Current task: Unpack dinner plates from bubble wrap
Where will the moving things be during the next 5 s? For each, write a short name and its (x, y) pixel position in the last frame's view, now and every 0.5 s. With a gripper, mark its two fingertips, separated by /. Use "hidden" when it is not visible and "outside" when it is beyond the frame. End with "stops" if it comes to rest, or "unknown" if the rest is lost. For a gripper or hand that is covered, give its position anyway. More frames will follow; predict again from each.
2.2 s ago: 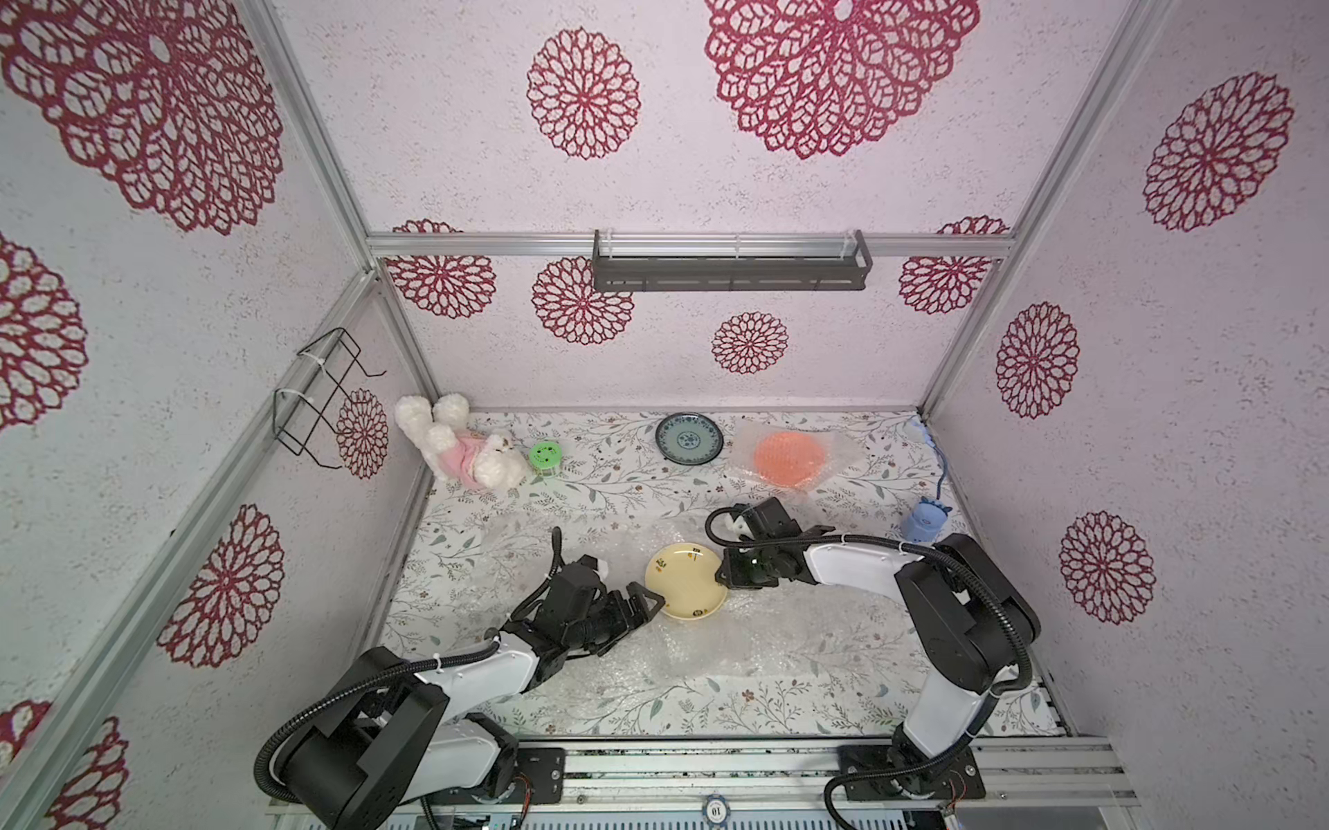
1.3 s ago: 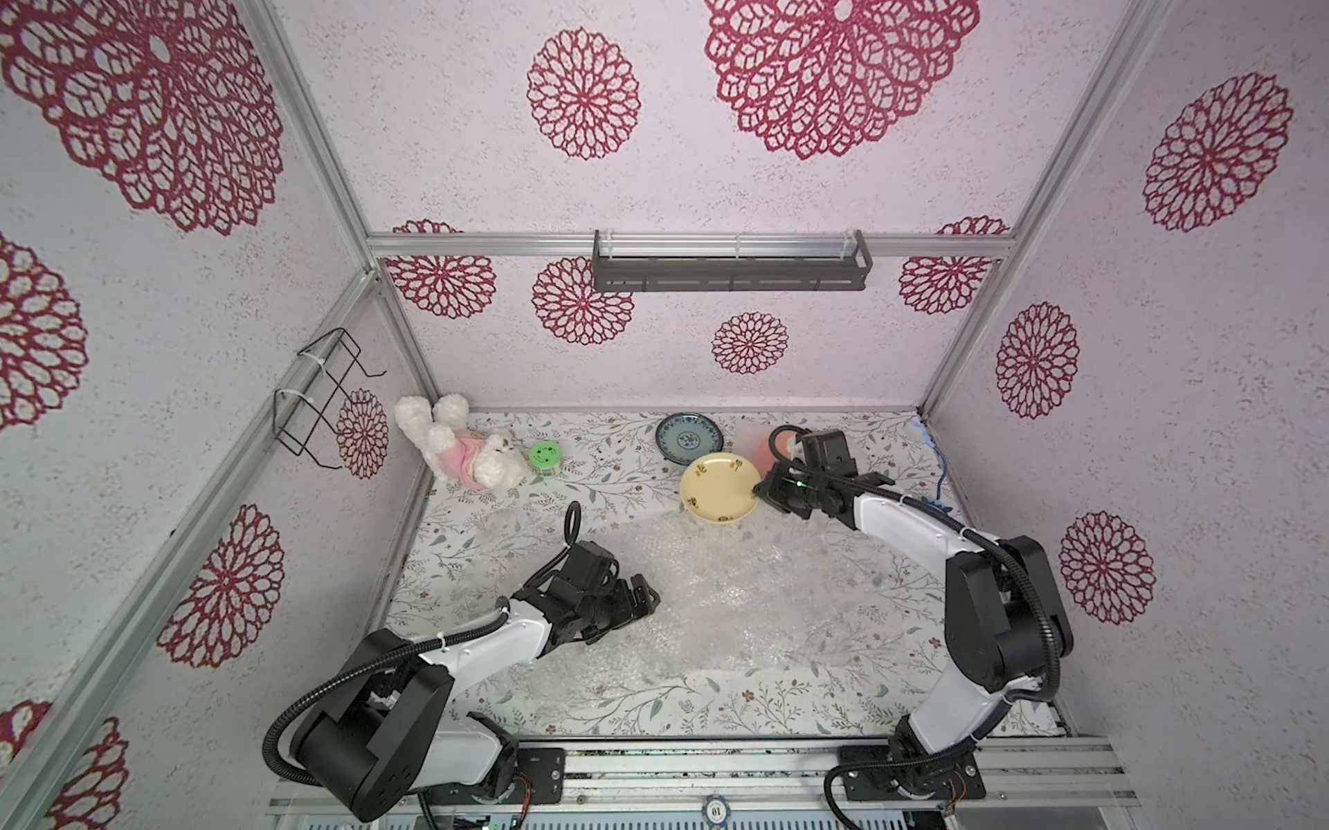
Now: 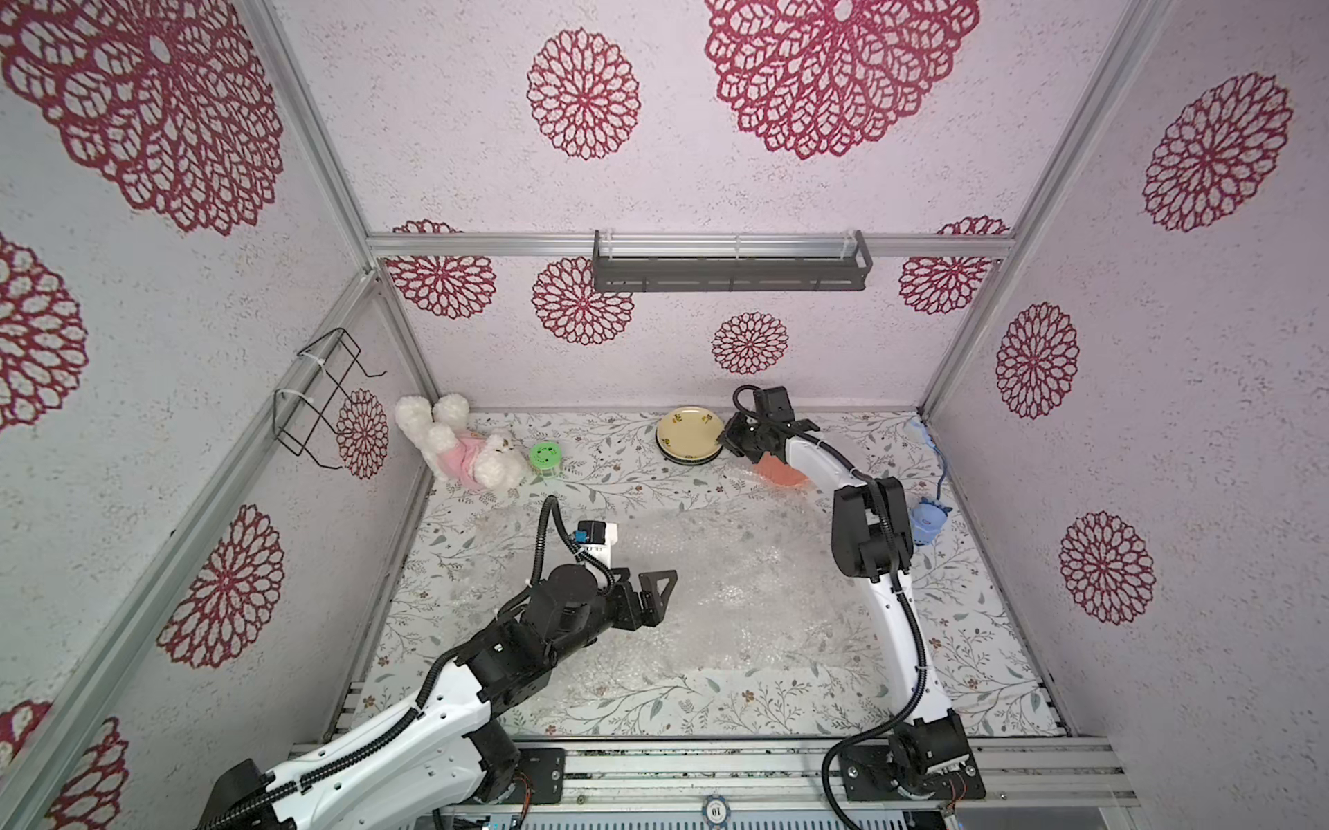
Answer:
robot's left gripper: (630, 572)/(675, 575) (613, 576)/(659, 576) (592, 582)/(639, 570) (540, 619)/(584, 585) (509, 627)/(548, 586) (521, 613)/(557, 576) (532, 606)/(566, 568) (550, 581)/(561, 567) (537, 554)/(538, 553) (501, 547)/(502, 545) (508, 565)/(509, 564)
robot's right gripper: (720, 436)/(722, 437) (718, 438)/(723, 443) (702, 425)/(725, 444) (722, 424)/(754, 445) (765, 544)/(803, 562) (768, 560)/(806, 578) (764, 561)/(800, 580) (760, 556)/(794, 575) (773, 549)/(807, 572) (780, 551)/(815, 574) (835, 528)/(877, 553)

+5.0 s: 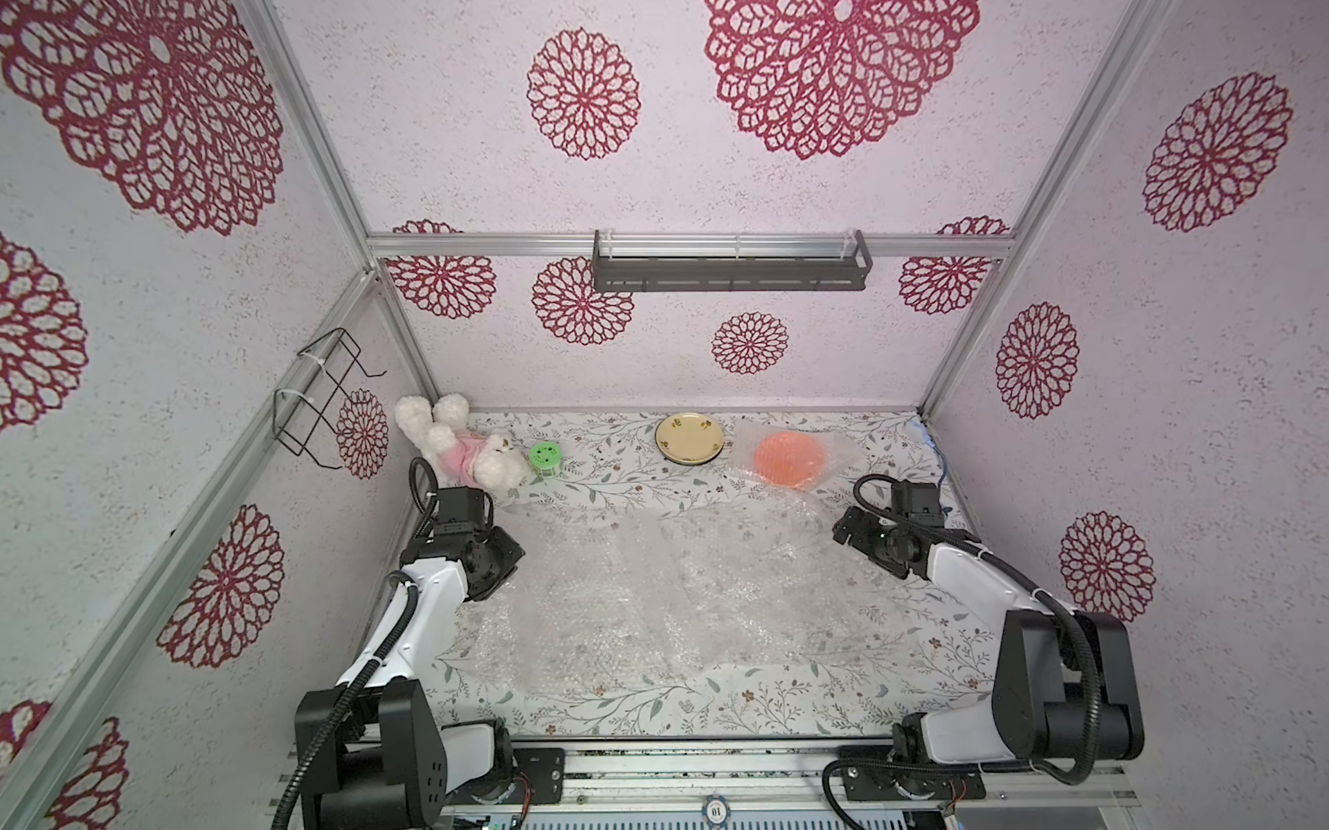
robot's left gripper: (508, 565)/(509, 564) (516, 568)/(517, 567) (520, 567)/(521, 566) (522, 564)/(523, 563) (526, 560)/(527, 559) (528, 561)/(529, 560) (510, 532)/(511, 531) (519, 537)/(520, 536) (516, 542)/(519, 539) (475, 544)/(512, 503) (570, 548)/(609, 519)
robot's right gripper: (835, 528)/(877, 553) (824, 531)/(858, 547) (820, 540)/(829, 543) (834, 524)/(844, 527) (812, 528)/(829, 534) (822, 524)/(824, 525) (870, 503)/(872, 504) (900, 550)/(902, 551) (893, 565)/(895, 567) (891, 523)/(925, 563) (787, 512)/(828, 530)

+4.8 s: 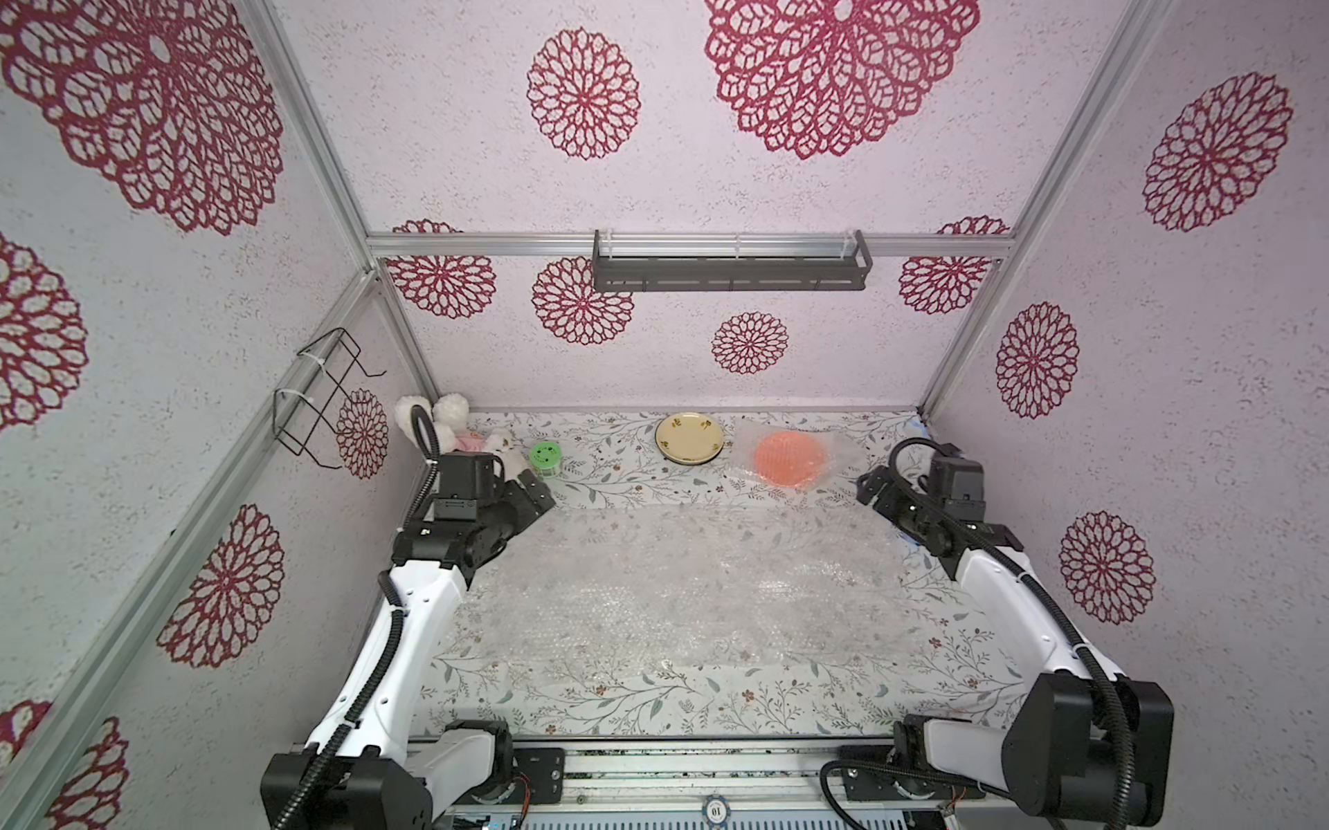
orange plate: (789, 459) (789, 459) (789, 459) (789, 459) (789, 459) (788, 456) (783, 449) (788, 445) (779, 458) (724, 533) (701, 570)
clear bubble wrap sheet: (795, 459) (795, 459) (795, 459) (795, 459) (795, 459) (793, 457) (787, 452) (789, 448) (771, 460) (715, 532) (698, 568)
robot's left gripper: (510, 524)/(552, 490) (572, 583)/(610, 553) (559, 596)/(600, 569) (563, 597)/(604, 568) (611, 536)/(650, 514) (640, 551)/(680, 534) (644, 554)/(681, 536) (621, 558)/(657, 538) (599, 564)/(637, 544) (581, 577)/(620, 555) (587, 602)/(626, 580)
robot's right gripper: (855, 481)/(897, 509) (779, 559)/(820, 578) (793, 557)/(832, 580) (815, 568)/(854, 596) (796, 481)/(823, 511) (783, 471)/(794, 491) (787, 470)/(791, 480) (796, 472)/(796, 475) (810, 462)/(811, 464) (754, 559)/(756, 560) (730, 585)/(736, 587)

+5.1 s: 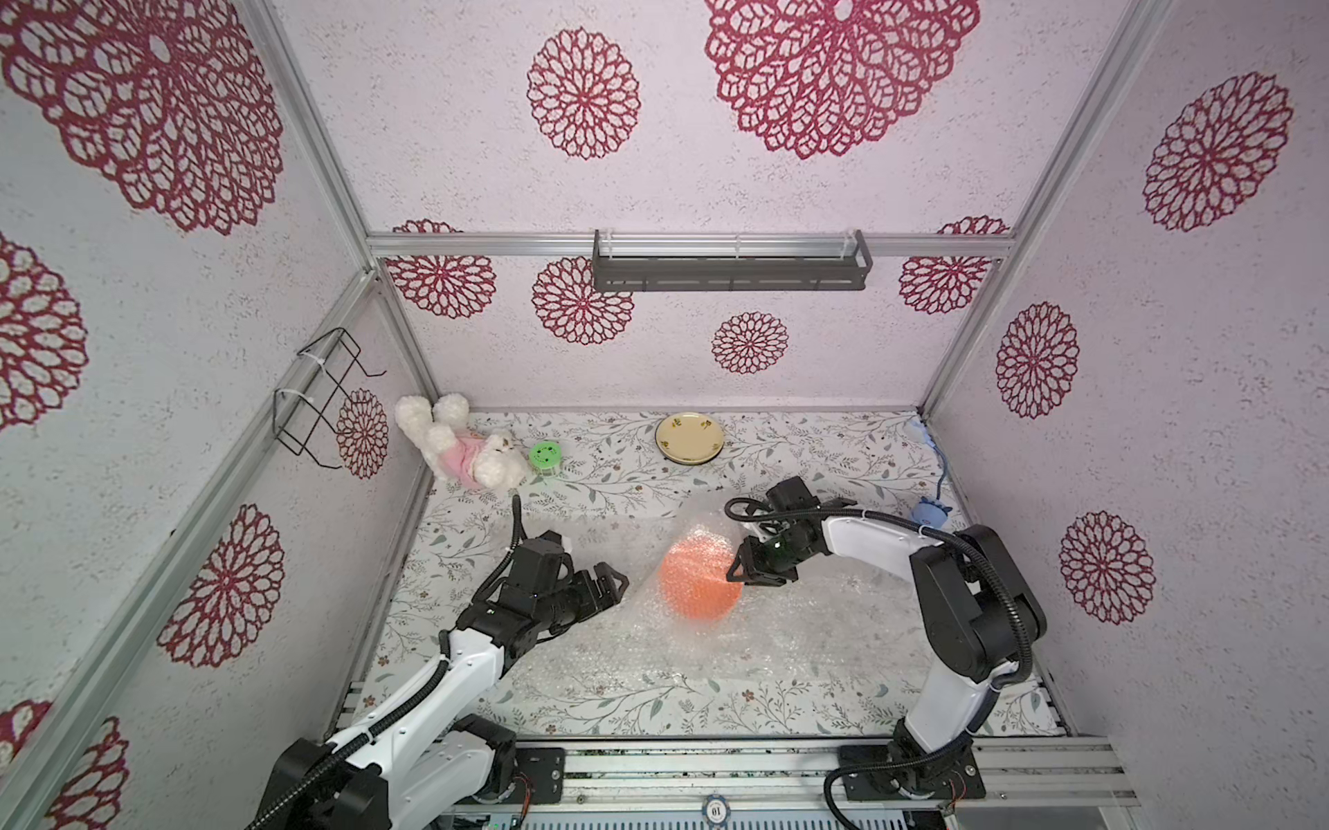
robot's left gripper: (589, 605)/(628, 582) (573, 611)/(610, 583) (543, 649)/(572, 606) (543, 650)/(570, 606) (550, 643)/(576, 601) (556, 637)/(582, 596) (589, 633)/(615, 603) (640, 599)/(668, 578) (652, 596)/(676, 579) (673, 577)/(674, 576) (666, 584)/(667, 583)
robot's right gripper: (728, 577)/(743, 581) (704, 560)/(734, 551) (619, 622)/(649, 591) (632, 606)/(652, 582) (641, 594)/(643, 592) (655, 577)/(657, 576) (654, 576)/(656, 575) (676, 563)/(678, 562) (677, 554)/(679, 553) (682, 543)/(684, 542) (706, 516)/(708, 515)

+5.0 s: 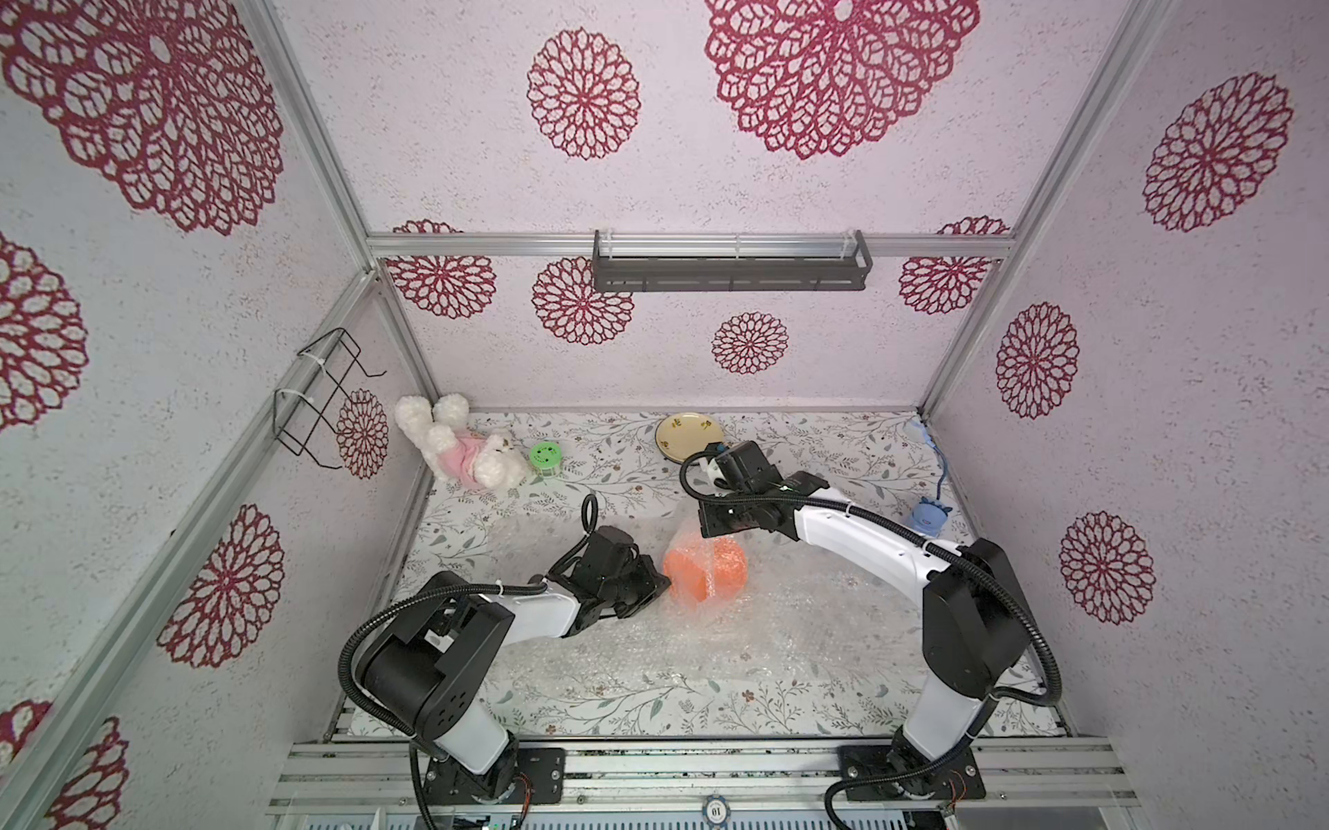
clear bubble wrap sheet: (708, 571) (714, 566) (718, 566) (722, 565) (723, 565) (714, 571) (715, 572) (723, 570) (731, 569) (744, 575) (750, 579)
robot's left gripper: (666, 584)/(668, 583) (669, 579)/(671, 578) (662, 578)/(663, 577) (640, 593)/(641, 592) (644, 592)/(645, 591) (639, 598)/(661, 582) (637, 582)/(673, 560) (643, 575)/(664, 564) (659, 568)/(662, 566) (662, 583)/(664, 581) (648, 601)/(666, 587)
robot's right gripper: (702, 517)/(704, 517) (752, 509)/(754, 509) (783, 525)/(785, 525) (790, 529)/(797, 532) (803, 498)/(839, 510) (691, 505)/(735, 492) (702, 519)/(734, 501) (746, 523)/(749, 521) (811, 528)/(813, 529) (838, 556)/(841, 558) (838, 542)/(859, 560)

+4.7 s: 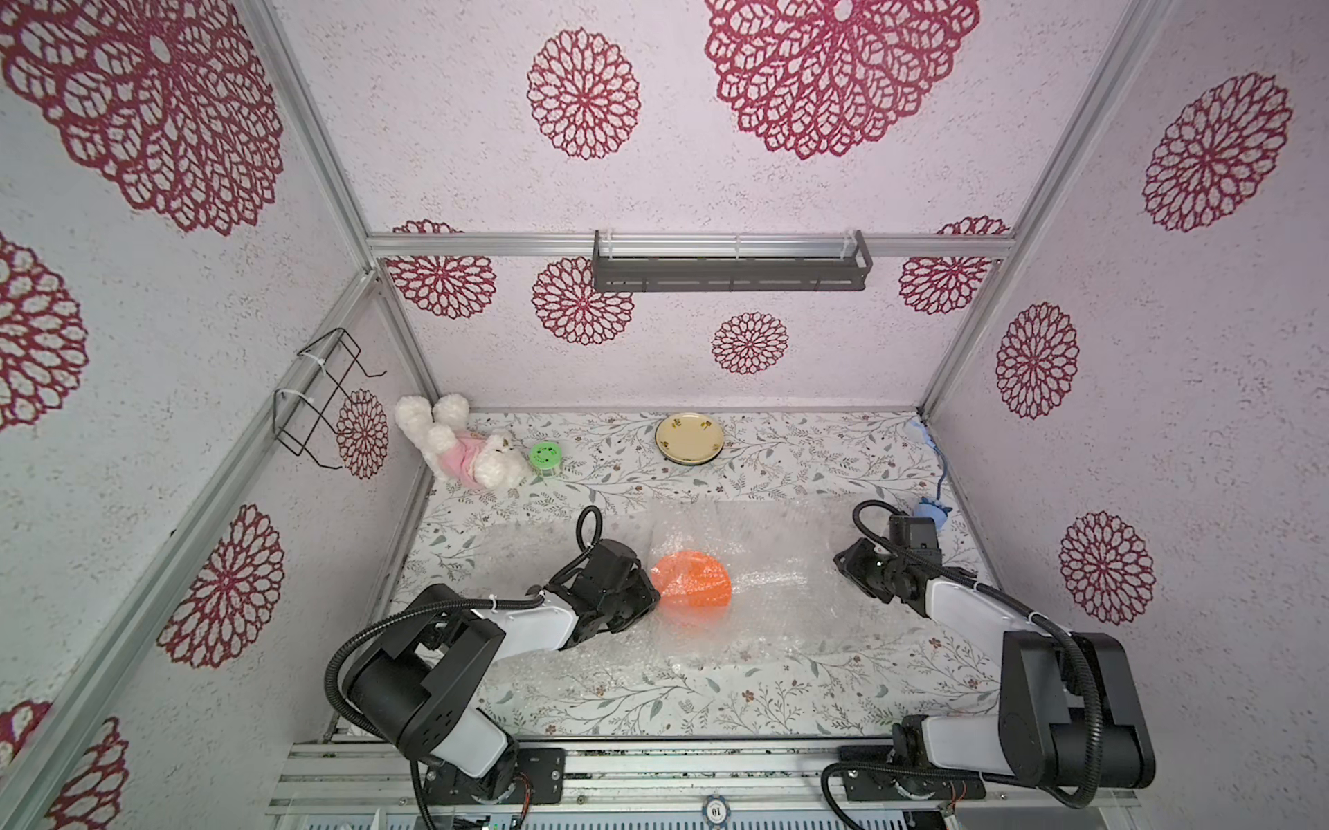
orange plate: (691, 583) (691, 583) (690, 583) (686, 583) (682, 583) (673, 578) (641, 572) (616, 576) (610, 584) (603, 591) (604, 597)
clear bubble wrap sheet: (750, 579) (750, 579) (750, 579) (749, 579) (747, 579) (743, 578) (731, 576) (719, 576) (712, 579) (706, 582) (702, 583)
robot's left gripper: (656, 598)/(658, 596) (635, 593)/(665, 574) (688, 571)/(734, 573) (708, 586)/(743, 596) (708, 585)/(721, 589) (710, 576)/(712, 577) (661, 533)/(664, 533) (624, 557)/(626, 556) (611, 561)/(616, 556) (575, 584)/(597, 564) (544, 608)/(577, 581)
robot's right gripper: (835, 557)/(848, 568) (812, 508)/(839, 521) (772, 540)/(806, 561) (786, 549)/(814, 577) (787, 547)/(814, 575) stops

